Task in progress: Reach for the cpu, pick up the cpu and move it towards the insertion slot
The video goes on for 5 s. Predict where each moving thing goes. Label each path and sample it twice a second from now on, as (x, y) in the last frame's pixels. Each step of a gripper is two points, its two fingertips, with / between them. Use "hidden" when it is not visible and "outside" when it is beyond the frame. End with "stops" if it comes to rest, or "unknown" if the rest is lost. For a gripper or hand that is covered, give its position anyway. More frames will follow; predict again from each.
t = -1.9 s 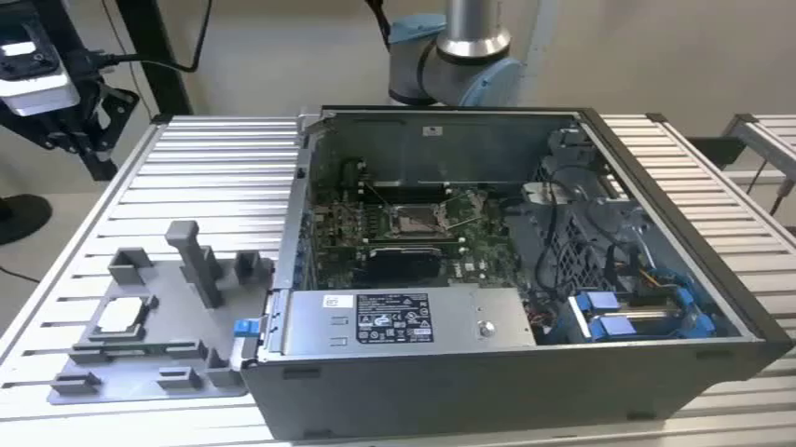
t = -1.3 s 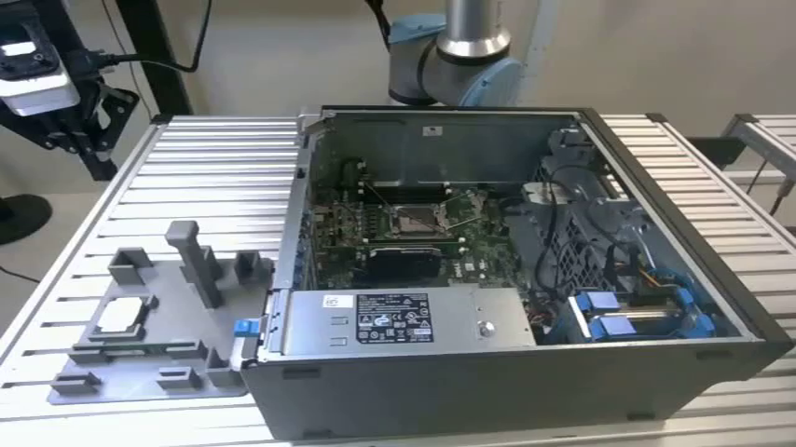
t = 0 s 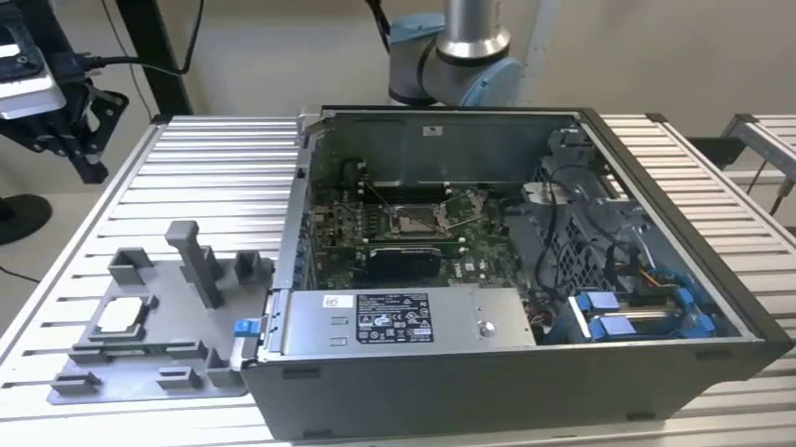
gripper: (94, 175)/(94, 175) (83, 181)/(83, 181) (79, 184)/(79, 184) (75, 185)/(75, 185) (75, 185)/(75, 185) (114, 175)/(22, 176) (114, 175)/(22, 176) (114, 175)/(22, 176) (114, 175)/(22, 176) (117, 180)/(26, 181) (120, 186)/(30, 187)

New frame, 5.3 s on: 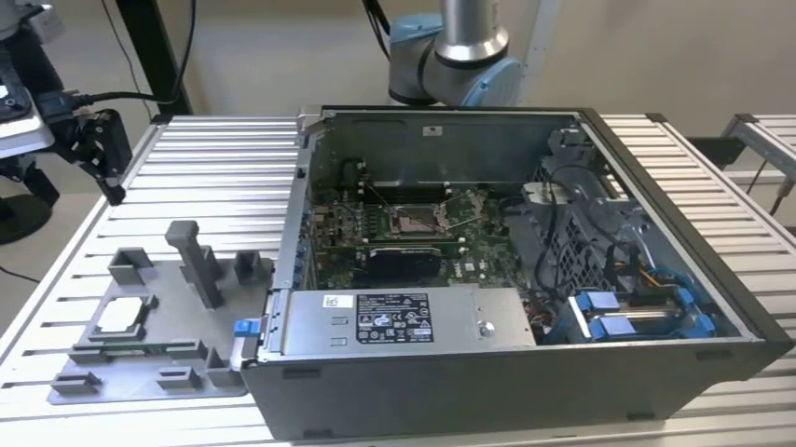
gripper: (122, 190)/(33, 191) (125, 196)/(37, 198) (127, 203)/(41, 204) (130, 209)/(45, 210) (131, 215)/(48, 216) (133, 221)/(50, 223) (134, 228)/(53, 230) (136, 234)/(56, 237) (136, 241)/(56, 244) (136, 249)/(56, 251) (135, 258)/(56, 261)

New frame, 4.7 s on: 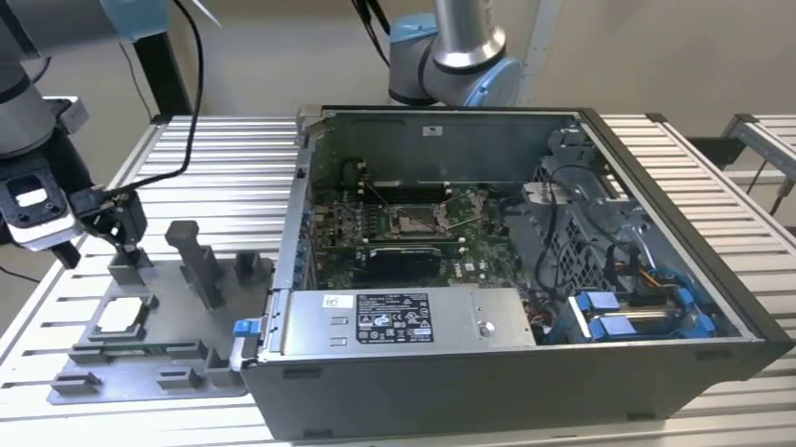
gripper: (136, 253)/(56, 255) (135, 262)/(56, 265) (136, 269)/(57, 272) (137, 275)/(59, 278) (138, 280)/(61, 283) (138, 284)/(62, 287) (139, 289)/(63, 292) (141, 293)/(66, 296) (142, 297)/(67, 300) stops

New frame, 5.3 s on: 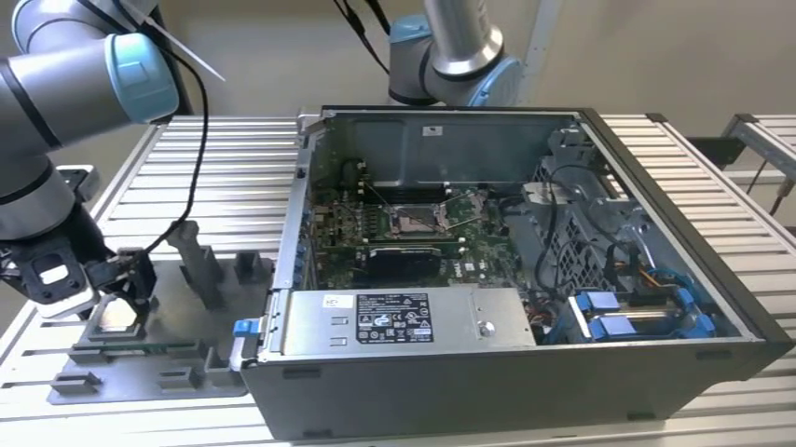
gripper: (143, 303)/(69, 306) (144, 304)/(70, 307) (145, 305)/(72, 308) (147, 305)/(73, 308) (147, 305)/(73, 308) (147, 305)/(73, 308) (115, 312)/(115, 312) stops

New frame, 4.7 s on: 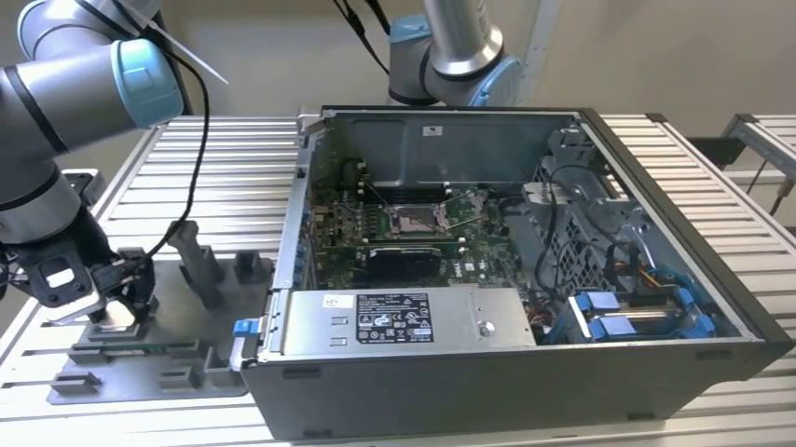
silver square CPU: (118, 314) (115, 311) (112, 307) (108, 303) (102, 297) (98, 292) (92, 287) (86, 282) (81, 276) (76, 270) (71, 264)
gripper: (115, 312)/(115, 312) (114, 310)/(114, 310) (110, 306)/(110, 306) (107, 301)/(107, 301) (103, 296)/(103, 296) (99, 291)/(99, 291) (96, 286)/(96, 286) (92, 281)/(92, 281) (88, 276)/(88, 276) (83, 270)/(83, 270) (78, 263)/(78, 263)

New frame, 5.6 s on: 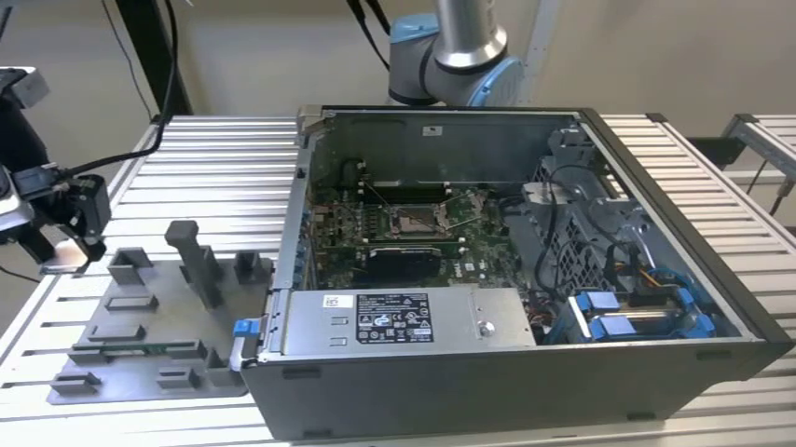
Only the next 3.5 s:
silver square CPU: (65, 257) (58, 249) (50, 240) (40, 230) (33, 221) (29, 216) (25, 211) (21, 207)
gripper: (71, 255)/(71, 255) (65, 247)/(65, 247) (57, 238)/(57, 238) (50, 228)/(50, 228) (42, 219)/(42, 219) (35, 210)/(35, 210) (31, 204)/(31, 204) (31, 204)/(31, 204)

